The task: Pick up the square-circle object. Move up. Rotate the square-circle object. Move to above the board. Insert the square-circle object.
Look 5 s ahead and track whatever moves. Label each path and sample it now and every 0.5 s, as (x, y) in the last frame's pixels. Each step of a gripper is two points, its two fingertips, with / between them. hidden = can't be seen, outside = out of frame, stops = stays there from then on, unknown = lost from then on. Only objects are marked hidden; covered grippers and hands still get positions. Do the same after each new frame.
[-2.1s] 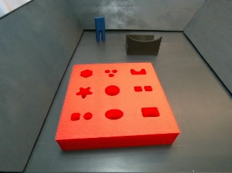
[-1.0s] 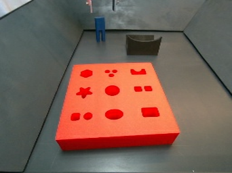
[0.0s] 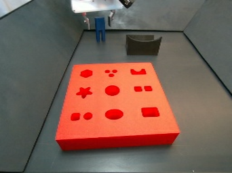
blue two-pronged peg: (100, 28) (100, 28) (100, 27) (100, 21) (101, 12) (102, 5) (101, 0) stops
gripper: (109, 26)/(91, 29) (105, 27)/(97, 28) (105, 26)/(97, 27) (105, 20)/(97, 21) (106, 12)/(97, 13) outside/(97, 1) outside outside outside outside outside

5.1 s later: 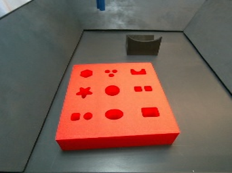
blue two-pronged peg: (100, 0) (100, 0) (100, 0) (100, 0) (100, 0) (100, 0) (100, 0) (100, 1) (100, 18) (101, 33) (102, 38)
gripper: outside outside outside outside outside outside outside outside/(106, 0) (96, 18)/(107, 18) (97, 33)/(107, 33) (92, 36)/(114, 36)

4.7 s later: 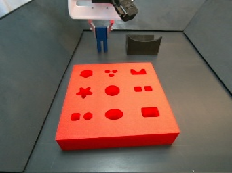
gripper: (98, 38)/(107, 38) (92, 31)/(114, 31) (90, 18)/(113, 18) (90, 20)/(112, 17) (92, 22)/(110, 16) (96, 23)/(107, 15) (100, 23)/(103, 15) (104, 23)/(99, 15) (108, 22)/(95, 16) (111, 21)/(92, 17) (113, 20)/(90, 18)

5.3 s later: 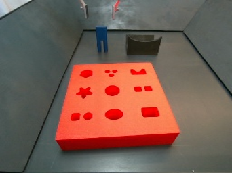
blue two-pronged peg: (102, 38) (102, 38) (103, 36) (105, 24) (109, 7) (111, 0) hidden hidden hidden hidden hidden
gripper: (113, 19)/(90, 19) (113, 27)/(90, 26) (108, 39)/(95, 38) (112, 25)/(101, 26) (115, 4)/(105, 5) outside outside outside outside outside outside

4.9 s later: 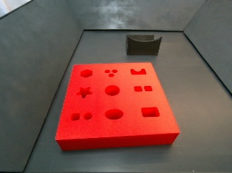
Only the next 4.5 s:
blue two-pronged peg: hidden (73, 0) (76, 26) (77, 52) (78, 78) (78, 89) (77, 95) (77, 96) (78, 99) (77, 104)
gripper: outside outside (91, 24)/(64, 24) (97, 61)/(72, 62) (93, 84)/(70, 86) (92, 92)/(70, 93) (90, 98)/(68, 99) (90, 99)/(68, 101) (92, 101)/(72, 101) (89, 107)/(69, 107)

